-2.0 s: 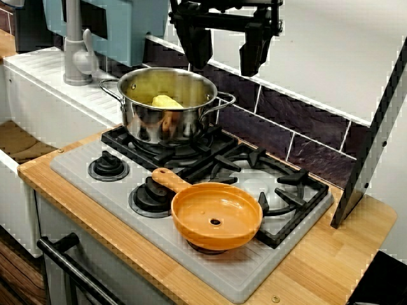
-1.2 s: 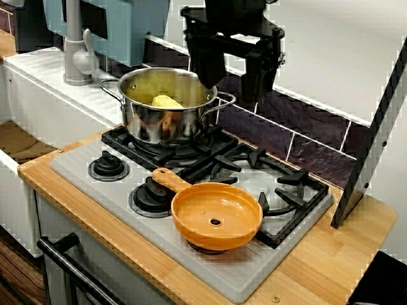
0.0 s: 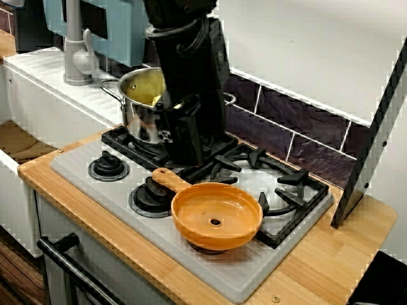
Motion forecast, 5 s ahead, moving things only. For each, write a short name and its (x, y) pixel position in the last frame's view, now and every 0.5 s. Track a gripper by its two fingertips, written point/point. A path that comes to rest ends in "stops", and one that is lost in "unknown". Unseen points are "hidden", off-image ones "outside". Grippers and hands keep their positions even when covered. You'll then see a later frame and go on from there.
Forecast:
black robot gripper: (212, 137)/(189, 165) (208, 145)/(188, 177) (197, 146)/(174, 176) (197, 150)/(173, 180) (196, 154)/(173, 184) (197, 161)/(177, 191) (198, 160)/(176, 189) (199, 156)/(179, 185) (198, 153)/(189, 181) (196, 153)/(205, 181) (207, 163)/(221, 192)

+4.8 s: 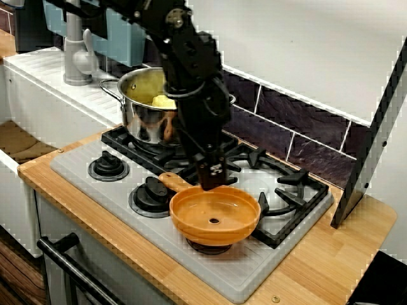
black robot gripper: (201, 160)/(214, 189) (215, 167)/(229, 196) (226, 170)/(235, 200) (223, 157)/(227, 186) (218, 163)/(222, 193) (219, 166)/(221, 195) (220, 169)/(220, 198) (216, 176)/(216, 203) (208, 187)/(210, 205) (207, 193)/(209, 200) (208, 190)/(212, 196)

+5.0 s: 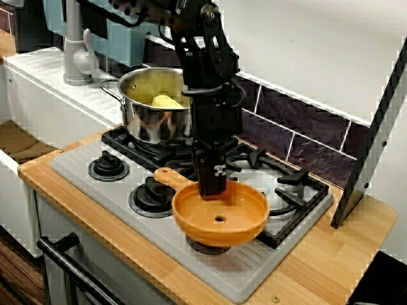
orange frying pan: (215, 210) (221, 194) (217, 176) (223, 179) (230, 181) (236, 183) (237, 180) (238, 177) stops
black robot gripper: (208, 190)/(212, 196) (204, 179)/(211, 179) (195, 165)/(204, 163) (197, 169)/(208, 169) (199, 174)/(211, 174) (202, 178)/(215, 180) (202, 175)/(216, 177) (203, 174)/(218, 176) (205, 174)/(220, 175) (204, 176)/(220, 177) (190, 182)/(226, 180)

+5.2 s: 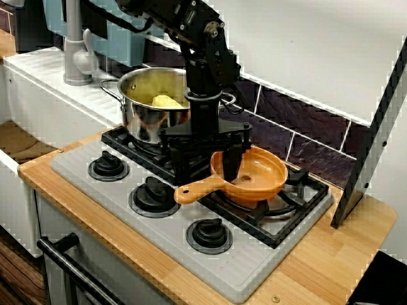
black robot gripper: (183, 184)/(230, 180) (181, 184)/(228, 181) (184, 180)/(231, 177) (188, 173)/(234, 170) (195, 162)/(237, 162) (203, 158)/(236, 168) (208, 159)/(235, 177) (190, 164)/(217, 185) (186, 164)/(212, 186) (184, 165)/(211, 187) (182, 166)/(210, 189)

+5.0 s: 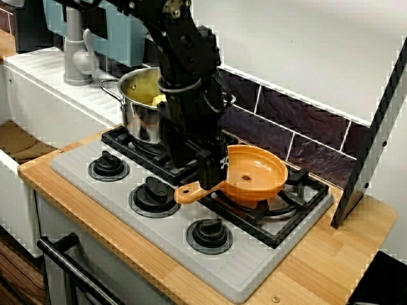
black robot gripper: (182, 166)/(210, 189) (182, 174)/(211, 195) (182, 177)/(211, 198) (182, 180)/(212, 201) (183, 184)/(210, 205) (185, 187)/(207, 206) (188, 189)/(206, 204) (191, 191)/(211, 206) (195, 193)/(216, 207) (197, 194)/(220, 207) (195, 191)/(224, 205)

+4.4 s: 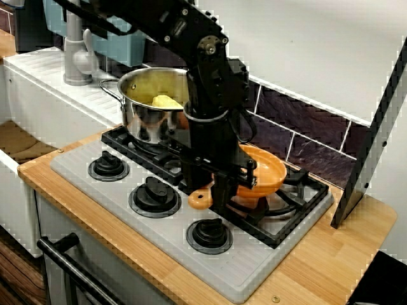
black robot gripper: (197, 194)/(219, 208) (196, 191)/(223, 206) (194, 188)/(227, 204) (192, 185)/(231, 202) (198, 163)/(235, 179) (205, 135)/(241, 150) (205, 115)/(235, 131) (190, 104)/(217, 119) (169, 78)/(193, 89) (173, 75)/(192, 87) (176, 72)/(191, 86)

